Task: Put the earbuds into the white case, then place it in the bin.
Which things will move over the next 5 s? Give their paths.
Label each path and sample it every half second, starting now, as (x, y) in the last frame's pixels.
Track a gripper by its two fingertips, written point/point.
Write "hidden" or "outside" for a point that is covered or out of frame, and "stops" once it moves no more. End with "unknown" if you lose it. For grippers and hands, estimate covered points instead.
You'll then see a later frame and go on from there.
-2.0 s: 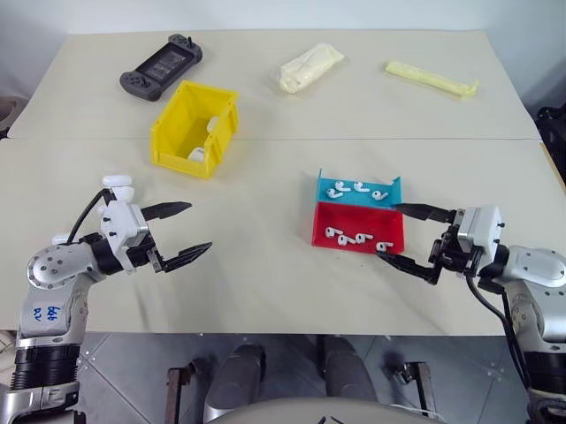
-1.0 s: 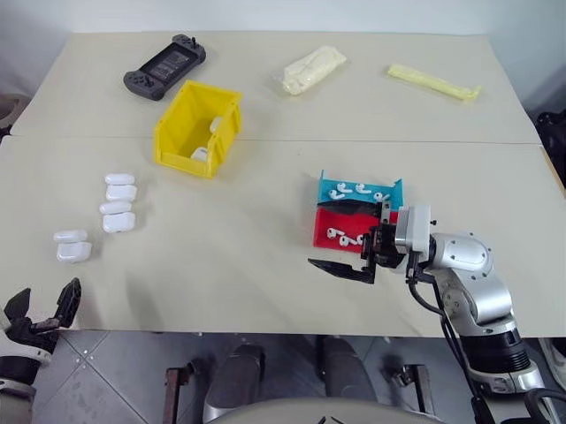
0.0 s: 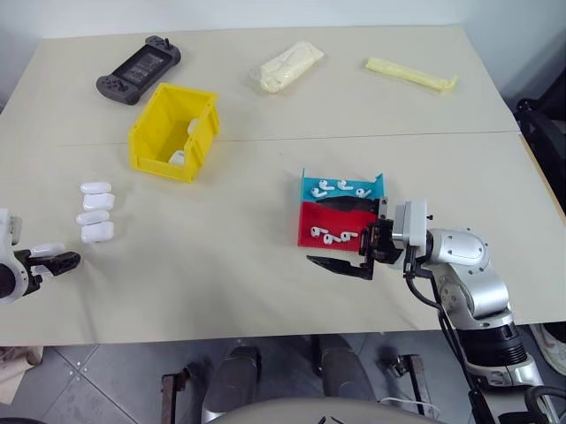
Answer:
white earbud charging case: (50, 260) (53, 255) (57, 251) (93, 245) (241, 231) (302, 233) (299, 236) (297, 237) (298, 237) (303, 227) (308, 216)
white earbud: hidden hidden hidden hidden (371, 243) (377, 246) (379, 245) (379, 242) (378, 242) (360, 216) (342, 190)
left gripper: (55, 261)/(80, 257) (53, 257)/(85, 255) (52, 253)/(89, 252) (82, 244)/(122, 252) (234, 221)/(260, 251) (297, 217)/(316, 256) (295, 221)/(313, 259) (294, 223)/(311, 260) (294, 223)/(311, 260) (298, 214)/(317, 251) (303, 205)/(322, 241)
right gripper: (316, 201)/(306, 257) (313, 201)/(304, 257) (311, 201)/(303, 256) (326, 201)/(317, 255) (403, 209)/(386, 254) (396, 212)/(384, 256) (378, 225)/(373, 258) (376, 233)/(375, 248) (376, 237)/(375, 246) (359, 209)/(355, 220) (342, 181)/(335, 194)

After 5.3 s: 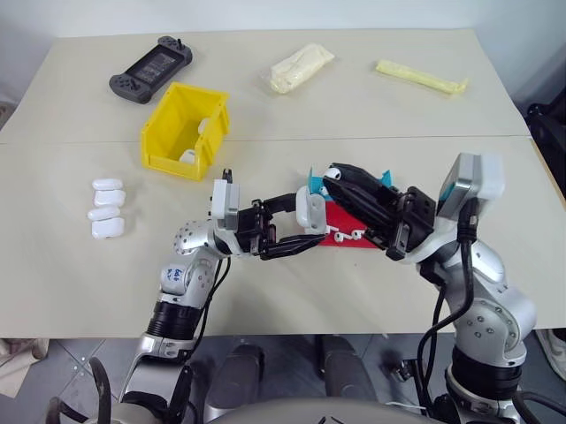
white earbud charging case: (310, 210) (314, 206) (316, 203) (318, 201) (319, 199) (311, 184) (279, 204) (278, 213) (297, 224) stops
white earbud: (332, 175) (324, 183) (328, 184) (331, 187) (335, 189) hidden (214, 175) stops
left gripper: (306, 200)/(325, 236) (310, 195)/(331, 233) (311, 193)/(332, 232) (312, 190)/(333, 229) (313, 187)/(333, 226) (304, 172)/(327, 211) (272, 193)/(295, 228) (273, 203)/(295, 237) (292, 211)/(314, 249) stops
right gripper: (332, 164)/(323, 178) (324, 173)/(316, 187) (330, 174)/(321, 189) (335, 178)/(326, 192) (341, 182)/(332, 196) (329, 200)/(326, 210) (412, 215)/(395, 244) (408, 204)/(397, 249) (363, 210)/(365, 254) (357, 219)/(362, 246) (357, 224)/(360, 238)

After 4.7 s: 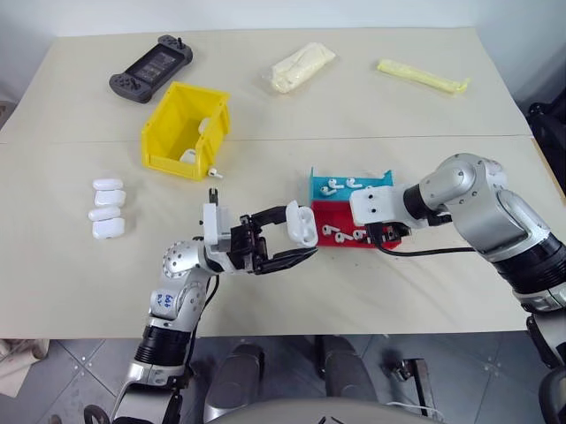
white earbud charging case: (302, 224) (300, 222) (300, 222) (307, 219) (309, 215) (310, 214) (310, 214) (298, 214) (283, 214) (292, 216) (302, 216)
white earbud: (360, 234) (357, 231) (371, 226) (363, 169) (332, 179) (319, 190) (315, 199) (304, 204) (287, 206) (297, 207) (306, 207)
left gripper: (296, 210)/(318, 249) (294, 208)/(317, 246) (294, 208)/(316, 246) (302, 206)/(321, 246) (304, 204)/(323, 243) (304, 204)/(322, 242) (304, 204)/(322, 242) (293, 204)/(311, 241) (279, 202)/(297, 238) (288, 203)/(307, 238) (297, 203)/(317, 237)
right gripper: (358, 223)/(363, 241) (356, 225)/(358, 236) (369, 220)/(367, 232) (363, 160)/(356, 175) (332, 169)/(325, 184) (319, 181)/(313, 196) (315, 190)/(308, 205) (381, 193)/(367, 224) (462, 204)/(438, 244) (420, 187)/(407, 223) (386, 177)/(383, 206)

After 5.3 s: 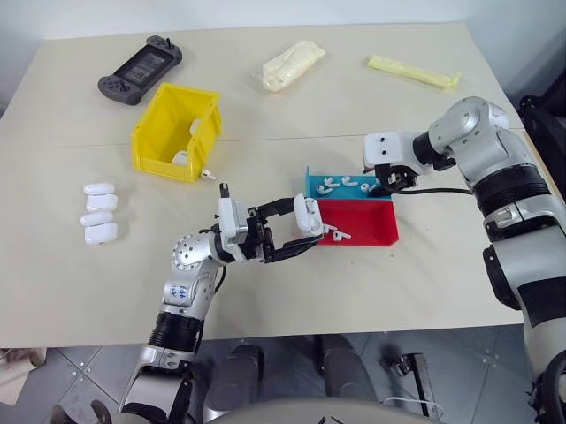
white earbud charging case: (308, 216) (307, 215) (306, 214) (306, 213) (310, 207) (314, 199) (318, 192) (317, 191) (322, 187) (292, 213) (293, 227)
white earbud: (311, 207) (310, 206) (308, 205) (309, 203) (313, 197) (318, 191) (322, 184) (321, 181) (326, 178) hidden hidden
white earbud: (367, 187) (367, 187) (367, 187) (379, 178) (389, 163) (361, 171) (333, 179) (325, 191) (330, 195) hidden hidden
left gripper: (302, 202)/(324, 236) (301, 202)/(323, 235) (300, 201)/(322, 234) (301, 200)/(323, 233) (304, 193)/(325, 229) (308, 187)/(329, 222) (312, 181)/(333, 215) (310, 180)/(332, 213) (316, 176)/(337, 209) (290, 199)/(301, 233) (293, 211)/(299, 245)
right gripper: (365, 171)/(368, 195) (365, 178)/(365, 194) (365, 181)/(365, 193) (376, 172)/(376, 184) (388, 157)/(386, 170) (362, 166)/(358, 178) (335, 175)/(330, 185) (328, 187)/(322, 196) (329, 198)/(318, 220) (337, 204)/(334, 215) (314, 217)/(314, 222)

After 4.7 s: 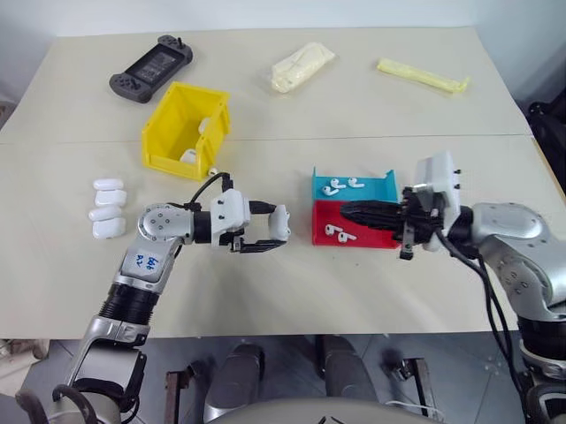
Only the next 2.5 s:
white earbud charging case: (279, 223) (302, 229) (252, 201) (224, 178) (196, 154) (187, 143)
left gripper: (279, 208)/(287, 242) (302, 213)/(308, 246) (245, 188)/(264, 216) (207, 158)/(234, 182) (169, 127)/(204, 148) (153, 127)/(189, 151)
right gripper: (341, 207)/(341, 213) (297, 223)/(297, 229) (364, 205)/(355, 230) (372, 196)/(356, 227) (381, 187)/(357, 225) (382, 185)/(358, 228)

